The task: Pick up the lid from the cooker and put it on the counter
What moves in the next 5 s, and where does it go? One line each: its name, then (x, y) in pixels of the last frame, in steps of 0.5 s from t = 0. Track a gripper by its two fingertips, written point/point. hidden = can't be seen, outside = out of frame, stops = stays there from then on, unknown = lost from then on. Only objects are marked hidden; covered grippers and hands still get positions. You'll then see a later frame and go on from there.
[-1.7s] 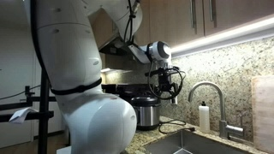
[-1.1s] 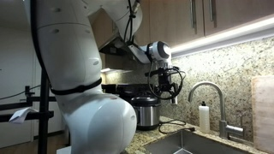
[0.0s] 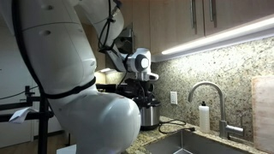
gripper: (147, 108)/(141, 104) (146, 106)/(140, 100) (147, 102)/(141, 96) (150, 96)/(144, 89) (148, 90)/(142, 83) (135, 85)/(129, 79) (139, 89)/(135, 80) (150, 98)/(146, 89) (152, 98)/(147, 89) (145, 94)/(140, 86) (145, 95)/(139, 87)

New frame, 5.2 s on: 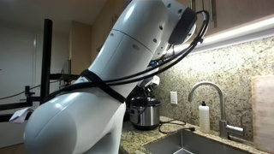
gripper: (145, 95)/(139, 87) (147, 95)/(141, 87) (146, 95)/(142, 90) (143, 93)/(141, 91) (143, 94)/(141, 91) (143, 93)/(141, 91) (141, 92)/(139, 90) (141, 92)/(139, 90) (141, 92)/(139, 90) (140, 90)/(139, 89) (143, 90)/(142, 88)

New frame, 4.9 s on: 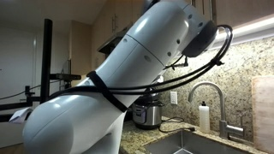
black cooker lid: (148, 99) (148, 99) (148, 99) (148, 99) (148, 99) (148, 99) (148, 99) (147, 96) (149, 94) (152, 94) (155, 94)
gripper: (142, 90)/(141, 88) (141, 90)/(140, 89) (141, 88)/(140, 86) (142, 87)/(141, 86) (142, 87)/(141, 85) (144, 85)/(143, 83) (143, 85)/(143, 84) (144, 84)/(143, 83) (148, 87)/(148, 85) (150, 87)/(149, 85) (152, 87)/(152, 86)

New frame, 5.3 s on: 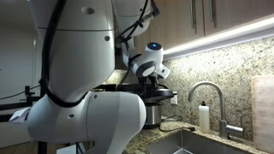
black cooker lid: (158, 94) (161, 94) (164, 94) (167, 94) (167, 98) (173, 103) (192, 108) (212, 114) (232, 119) (245, 118) (258, 117)
gripper: (153, 88)/(153, 87) (158, 91)/(157, 89) (163, 88)/(163, 86) (166, 86)/(165, 84) (166, 90)/(166, 88) (171, 95)/(171, 93) (184, 97)/(184, 95) (205, 97)/(205, 95) (228, 106)/(229, 103) (258, 109)/(259, 105) outside

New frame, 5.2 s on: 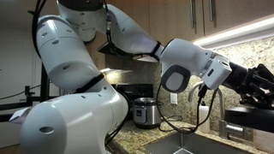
black cooker lid: (263, 116) (262, 119) (268, 130) (272, 134) (272, 136) hidden hidden hidden hidden hidden hidden

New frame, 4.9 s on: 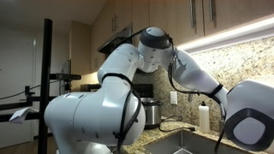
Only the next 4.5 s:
gripper: outside outside outside outside outside outside outside outside (250, 152)/(252, 133) (249, 152)/(246, 135)

